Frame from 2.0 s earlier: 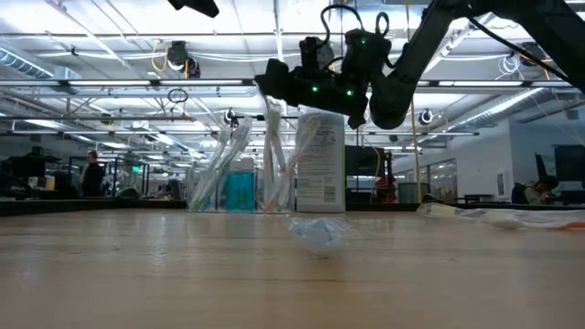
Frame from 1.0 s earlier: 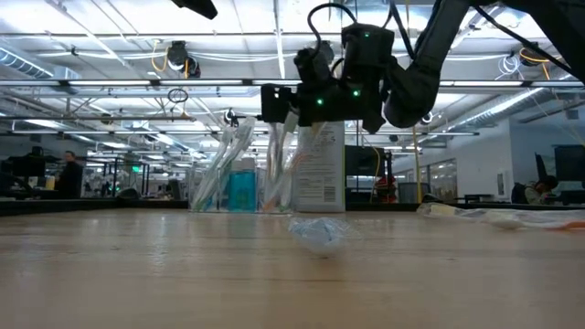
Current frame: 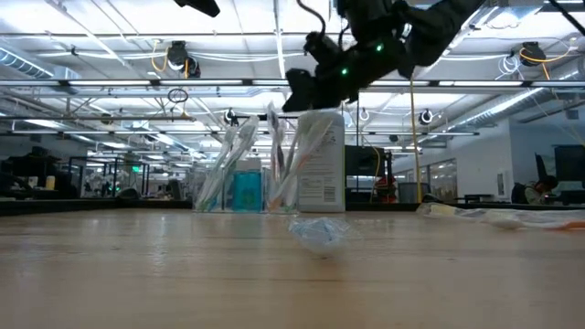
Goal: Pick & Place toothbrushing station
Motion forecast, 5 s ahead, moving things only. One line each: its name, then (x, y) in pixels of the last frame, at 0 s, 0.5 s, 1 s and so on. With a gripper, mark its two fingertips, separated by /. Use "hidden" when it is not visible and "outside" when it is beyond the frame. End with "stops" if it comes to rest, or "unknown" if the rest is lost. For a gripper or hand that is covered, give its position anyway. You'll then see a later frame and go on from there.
wrapped blue toothbrush: (321, 235) (321, 235) (321, 235) (321, 235) (321, 235) (322, 234) (319, 185) (304, 65) (268, 23) (261, 76) (241, 93)
robot's left gripper: (220, 14)/(219, 13) (222, 14)/(221, 13) (230, 32)/(229, 30) (277, 87)/(276, 87) (315, 136)/(310, 135) (320, 204)/(287, 215) (306, 224)/(295, 228) (313, 85)/(312, 86) (279, 11)/(279, 11) (263, 72)/(263, 72) (244, 87)/(244, 87)
robot's right gripper: (283, 109)/(294, 109) (296, 82)/(305, 83) (346, 122)/(348, 122) (438, 121)/(432, 123) (482, 133)/(473, 140) (474, 125)/(463, 132) (474, 125)/(463, 132) (473, 124)/(462, 131) (458, 109)/(448, 118) (438, 84)/(430, 97) (438, 84)/(430, 97)

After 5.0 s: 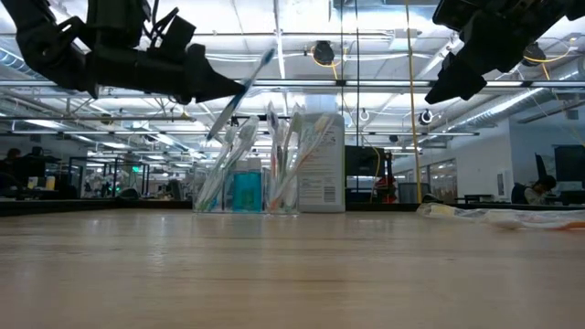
wrapped blue toothbrush: (241, 93) (239, 112) (236, 132) (233, 151) (232, 155) (234, 157) (229, 157) (222, 158) (215, 158) stops
robot's left gripper: (244, 87)/(244, 87) (243, 90)/(243, 89) (240, 130)/(240, 130) (239, 139)/(239, 139) (233, 144)/(238, 144) (248, 106)/(254, 104) (261, 127)/(266, 129) (249, 123)/(250, 123) (222, 124)/(222, 124) (216, 135)/(216, 135) (210, 131)/(218, 133)
robot's right gripper: (438, 84)/(430, 97) (438, 85)/(429, 97) (400, 36)/(390, 45) (398, 36)/(389, 46) (398, 36)/(388, 45) (396, 33)/(387, 42) (389, 46)/(381, 53) stops

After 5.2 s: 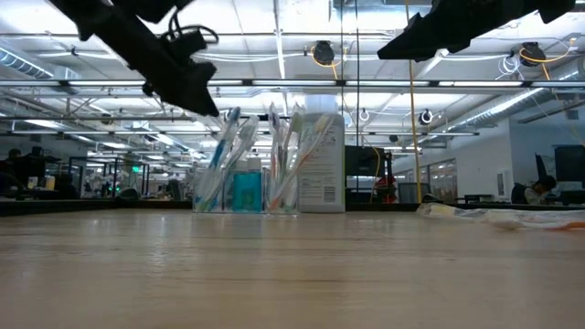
wrapped pink toothbrush: (475, 215) (475, 215) (476, 215) (478, 216) (473, 216) (376, 132) (307, 82) (284, 120) (278, 141) (269, 148) (262, 153)
robot's left gripper: (209, 115)/(219, 116) (219, 105)/(225, 101) (219, 104)/(225, 100) (219, 103)/(225, 100) (219, 104)/(225, 100) (219, 104)/(225, 100) (222, 99)/(229, 95) (222, 99)/(229, 95) (222, 99)/(228, 95) (223, 99)/(229, 95) (223, 94)/(231, 89)
robot's right gripper: (389, 44)/(380, 51) (389, 44)/(380, 52) (402, 97)/(398, 99) (474, 211)/(471, 205) (466, 223)/(466, 223) (375, 141)/(375, 141) (308, 39)/(308, 39) (275, 101)/(275, 101) (279, 118)/(279, 118) (282, 99)/(285, 101) (289, 60)/(294, 66)

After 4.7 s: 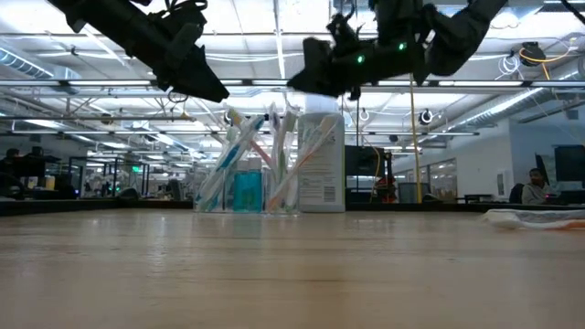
wrapped blue toothbrush: (229, 159) (229, 159) (229, 159) (229, 159) (229, 159) (229, 159) (229, 159) (229, 159) (224, 158) (218, 157) (211, 155)
wrapped pink toothbrush: (262, 153) (262, 153) (264, 151) (274, 144) (280, 149) (286, 155) stops
robot's left gripper: (223, 98)/(229, 95) (214, 94)/(226, 89) (234, 116)/(244, 111) (258, 90)/(260, 88) (293, 91)/(294, 91) (299, 132)/(302, 131) (294, 134)/(300, 133) (265, 98)/(272, 96) (245, 129)/(250, 131) (251, 123)/(251, 123) (215, 116)/(216, 116)
robot's right gripper: (287, 86)/(293, 89) (298, 80)/(301, 83) (312, 93)/(314, 95) (315, 99)/(316, 101) (316, 101)/(318, 103) (323, 112)/(324, 113) (323, 112)/(324, 113) (323, 113)/(325, 114) (323, 113)/(325, 115) (323, 113)/(325, 115) (326, 117)/(328, 119)

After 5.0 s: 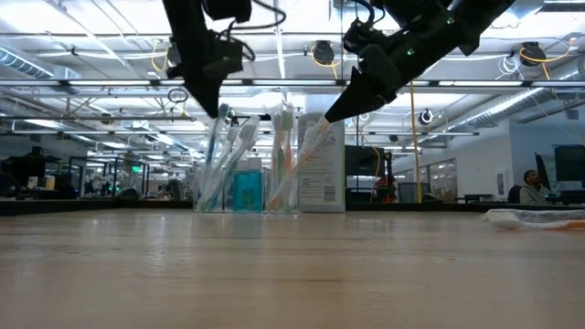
robot's left gripper: (215, 116)/(216, 116) (209, 141)/(212, 142) (196, 114)/(204, 117) (200, 100)/(207, 101) (204, 99)/(209, 99) (206, 97)/(211, 97) (208, 96)/(213, 96) (221, 89)/(226, 87) (222, 91)/(227, 89) (227, 101)/(233, 99) (234, 113)/(240, 111)
robot's right gripper: (326, 117)/(328, 119) (323, 113)/(325, 115) (324, 114)/(325, 116) (368, 109)/(366, 113) (578, 134)/(556, 144) outside outside outside outside/(568, 63) outside outside

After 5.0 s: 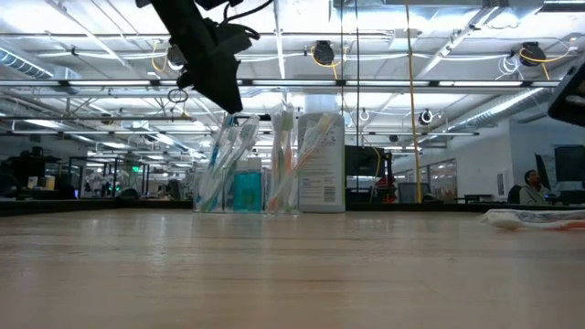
small blue mouthwash bottle: hidden hidden hidden (336, 108) (331, 117) (326, 126) (321, 134) (269, 133) (238, 139) (239, 158) (242, 180)
robot's left gripper: (234, 113)/(240, 111) (237, 108)/(243, 105) (265, 72)/(268, 67) (309, 52)/(313, 47) (324, 92)/(330, 93) (326, 99)/(328, 100) (311, 114)/(311, 115) (239, 90)/(239, 88) (236, 129)/(237, 129) (237, 137)/(237, 137) (236, 135)/(238, 137)
robot's right gripper: outside outside (366, 110)/(360, 100) (339, 111)/(335, 114) (343, 120)/(339, 122) (343, 119)/(338, 121) (348, 126)/(340, 129) (350, 142)/(342, 144) (351, 144)/(343, 145) (351, 145)/(343, 145) (356, 149)/(347, 150)

